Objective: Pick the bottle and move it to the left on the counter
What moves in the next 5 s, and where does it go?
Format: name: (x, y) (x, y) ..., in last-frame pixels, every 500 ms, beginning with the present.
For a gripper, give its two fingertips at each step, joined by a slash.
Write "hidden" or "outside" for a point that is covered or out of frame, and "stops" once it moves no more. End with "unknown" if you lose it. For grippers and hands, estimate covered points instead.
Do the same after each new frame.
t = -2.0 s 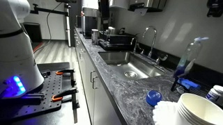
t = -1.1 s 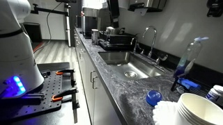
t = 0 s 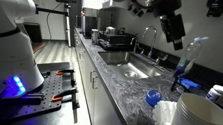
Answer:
small white pill bottle with blue label: (216, 94) (216, 94) (216, 94) (216, 94) (216, 94) (216, 94) (216, 94) (216, 94) (217, 95) (221, 87) (222, 68)
gripper: (179, 49)/(171, 42) (180, 48)/(172, 42) (196, 63)/(195, 52) (204, 74)/(206, 65) (215, 86)/(219, 78) (217, 88)/(221, 80) (220, 93)/outside (222, 98)/outside outside outside outside

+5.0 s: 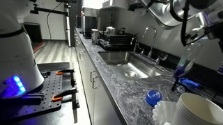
small white pill bottle with blue label: (222, 68) (205, 56) (187, 51) (180, 50) (169, 52) (147, 56) (135, 65) (133, 72) (137, 80) (140, 82) (140, 83)
gripper: outside (215, 55)/(213, 52) (193, 50)/(192, 47) (189, 49)/(188, 46) (176, 51)/(175, 48) (152, 56)/(151, 53) (139, 65)/(140, 61) (136, 74)/(137, 70) (139, 81)/(141, 77) (142, 83)/(144, 78) (141, 83)/(144, 76)

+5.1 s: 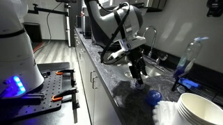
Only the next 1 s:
gripper: (141, 83)/(144, 75) (142, 71)/(145, 62) (135, 60)/(137, 52)

